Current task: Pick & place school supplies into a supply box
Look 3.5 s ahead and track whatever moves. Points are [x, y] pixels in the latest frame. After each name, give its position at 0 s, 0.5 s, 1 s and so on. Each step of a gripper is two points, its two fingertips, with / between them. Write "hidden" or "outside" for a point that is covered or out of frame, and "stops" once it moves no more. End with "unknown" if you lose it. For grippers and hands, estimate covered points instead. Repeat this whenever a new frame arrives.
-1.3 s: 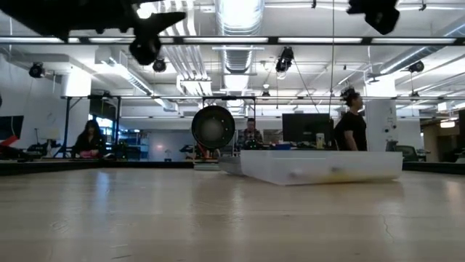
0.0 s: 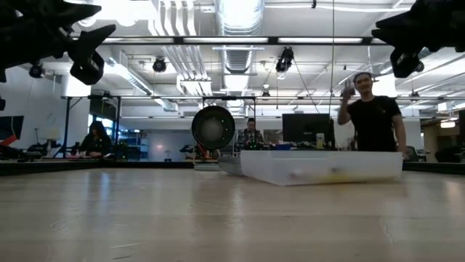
robot's right gripper: [375, 28]/[372, 33] [368, 51]/[366, 57] [367, 57]/[365, 63] stops

